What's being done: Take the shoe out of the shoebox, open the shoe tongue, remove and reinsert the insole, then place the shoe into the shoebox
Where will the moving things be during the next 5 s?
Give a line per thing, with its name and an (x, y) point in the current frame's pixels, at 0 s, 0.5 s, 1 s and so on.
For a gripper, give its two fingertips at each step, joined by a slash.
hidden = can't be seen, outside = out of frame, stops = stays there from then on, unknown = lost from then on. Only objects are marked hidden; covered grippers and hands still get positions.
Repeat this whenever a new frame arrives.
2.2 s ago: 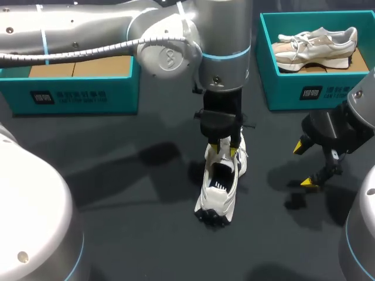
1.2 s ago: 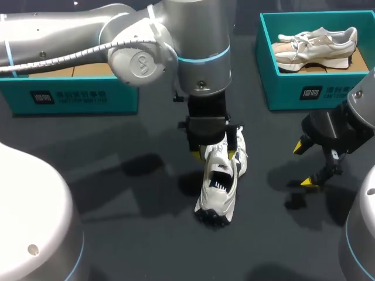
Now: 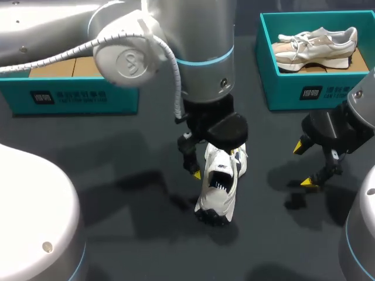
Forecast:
white and navy sneaker: (223, 173) (223, 173) (223, 173) (223, 172) (225, 167) (227, 162) (229, 144) (213, 110) (185, 74) (158, 51) (121, 31)
robot's left gripper: (226, 154)/(199, 175) (218, 169)/(204, 198) (219, 182)/(207, 212) (217, 193)/(207, 223) (219, 198)/(210, 227) (216, 208)/(214, 215) (214, 200)/(213, 204) (194, 156)/(192, 159) (164, 107)/(162, 110) (159, 94)/(157, 97) (126, 63)/(125, 65)

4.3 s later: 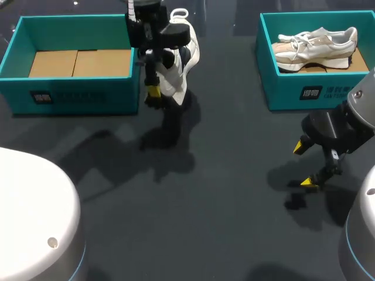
white and navy sneaker: (173, 60) (136, 39) (99, 18) (74, 10) (45, 6) (41, 7) (43, 6) (48, 7) (57, 12) (60, 22) (62, 37)
robot's left gripper: (158, 94)/(156, 96) (149, 82)/(147, 84) (90, 46)/(89, 48) (54, 35)/(53, 37) (36, 28)/(35, 30) (17, 28)/(15, 29) (7, 14)/(3, 16) (3, 16)/outside outside outside (11, 38)/(7, 37)

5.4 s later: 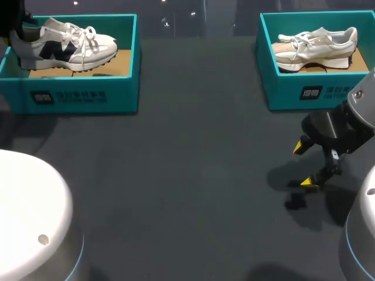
white and navy sneaker: (64, 48) (70, 65) (75, 72) (77, 73) stops
robot's left gripper: (14, 46)/(10, 45) (21, 62)/(17, 61) (26, 72)/(22, 71) (31, 77)/(27, 76) (33, 78)/(29, 78) (37, 80)/(27, 79) (44, 72)/(18, 69) (42, 55)/(12, 55) (15, 39)/outside outside outside
robot's right gripper: (304, 186)/(297, 157) (304, 186)/(297, 157) (304, 186)/(297, 157) (304, 186)/(297, 157) (304, 186)/(297, 157) (304, 186)/(297, 157) (304, 186)/(297, 157) (304, 186)/(297, 157) (304, 186)/(297, 157) (304, 186)/(297, 157) (307, 179)/(303, 152)

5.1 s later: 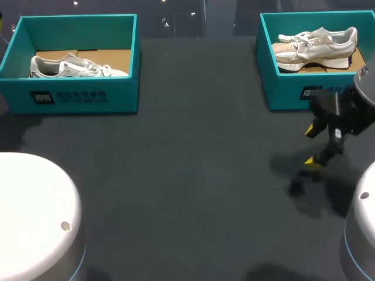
robot's right gripper: (308, 169)/(307, 142) (319, 116)/(333, 97) (320, 113)/(338, 94) (326, 87)/(354, 73) (323, 64)/(357, 54) (321, 55)/(356, 46) (328, 42)/(361, 35) (333, 33)/(364, 28) (338, 31)/(367, 26) (342, 28)/(372, 23) (341, 29)/(369, 23)

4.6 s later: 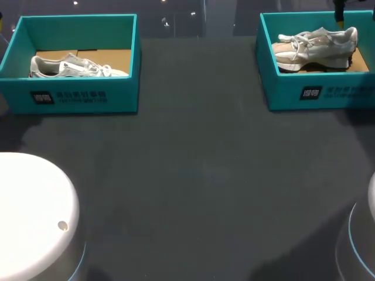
white and beige sneaker: (315, 50) (315, 50) (315, 50) (315, 50) (315, 50) (314, 50) (315, 46) (319, 38) (325, 30) (324, 17) (322, 4)
robot's right gripper: (342, 27)/(372, 20) (341, 31)/(370, 25) (341, 38)/(366, 34) (343, 45)/(360, 43) (341, 51)/(358, 48) (346, 52)/(355, 51) (350, 48)/(355, 47) (361, 35)/(366, 34) (368, 30)/(373, 29) (371, 14)/outside outside

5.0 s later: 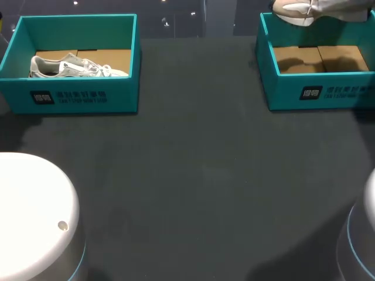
white and beige sneaker: (322, 4) (295, 19) (268, 33) (241, 48) (229, 71) (216, 96) (201, 129) (194, 159) (200, 176) (205, 181) (207, 182)
robot's right gripper: outside outside (325, 15)/(331, 14) (300, 44)/(308, 42) (279, 80)/(286, 79) (280, 84)/(287, 83) (259, 122)/(266, 121) (252, 151)/(258, 150) (256, 169)/(262, 168) (261, 174)/(267, 174) (262, 176)/(268, 176)

